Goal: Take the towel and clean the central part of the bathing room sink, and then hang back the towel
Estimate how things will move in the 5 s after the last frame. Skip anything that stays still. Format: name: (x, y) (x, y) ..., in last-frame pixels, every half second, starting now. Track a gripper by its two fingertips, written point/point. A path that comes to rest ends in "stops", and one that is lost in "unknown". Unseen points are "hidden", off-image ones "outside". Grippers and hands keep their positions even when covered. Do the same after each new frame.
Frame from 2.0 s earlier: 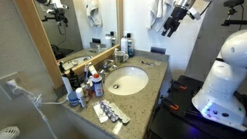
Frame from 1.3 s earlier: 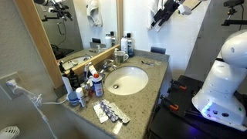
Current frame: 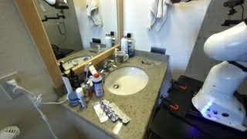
white towel: (159, 12) (159, 12) (159, 12) (159, 12) (158, 11) (158, 9) (159, 8) (148, 19) (153, 32) (158, 45) (161, 58)
gripper: outside outside outside outside outside outside outside outside (155, 5)/(154, 5) (157, 26)/(156, 26) (159, 43)/(158, 43)

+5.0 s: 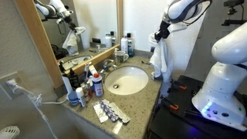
white towel: (161, 58) (160, 64) (159, 65) (157, 69) (155, 76) (153, 82) (155, 86) (158, 84) (162, 81) (162, 81) (159, 84)
gripper: (159, 43)/(158, 43) (156, 50)/(155, 51) (156, 54)/(155, 54) (153, 58)/(152, 58) (149, 68)/(148, 69) (140, 85)/(139, 85) (142, 92)/(140, 93) (149, 84)/(148, 84) (157, 75)/(155, 75) (157, 78)/(156, 79) (149, 85)/(148, 85)

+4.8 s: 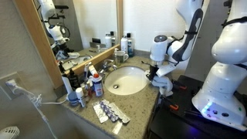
white towel: (161, 82) (156, 87) (152, 93) (152, 93) (155, 89) (158, 84) (153, 73) (146, 58) (136, 27) (139, 8) hidden
gripper: (153, 81)/(152, 82) (145, 90)/(144, 91) (140, 99)/(139, 100) (140, 99)/(139, 100) (143, 90)/(142, 91) (150, 82)/(149, 83) (148, 67)/(147, 67) (140, 43)/(139, 43) (136, 5)/(134, 5) outside outside

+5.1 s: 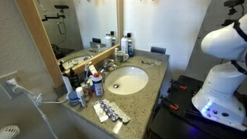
white towel: hidden hidden hidden hidden (160, 3) (160, 4) (159, 5) (160, 6) (160, 7) (159, 8) (156, 10)

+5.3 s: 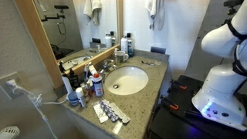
white towel: (155, 10) (154, 9) (164, 10) (162, 11) (161, 11) (160, 11) (159, 11) (160, 11) (159, 12) (160, 12) (157, 14)

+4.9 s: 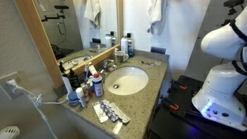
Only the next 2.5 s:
gripper: outside outside outside outside outside/(134, 2) (139, 8)/(130, 10)

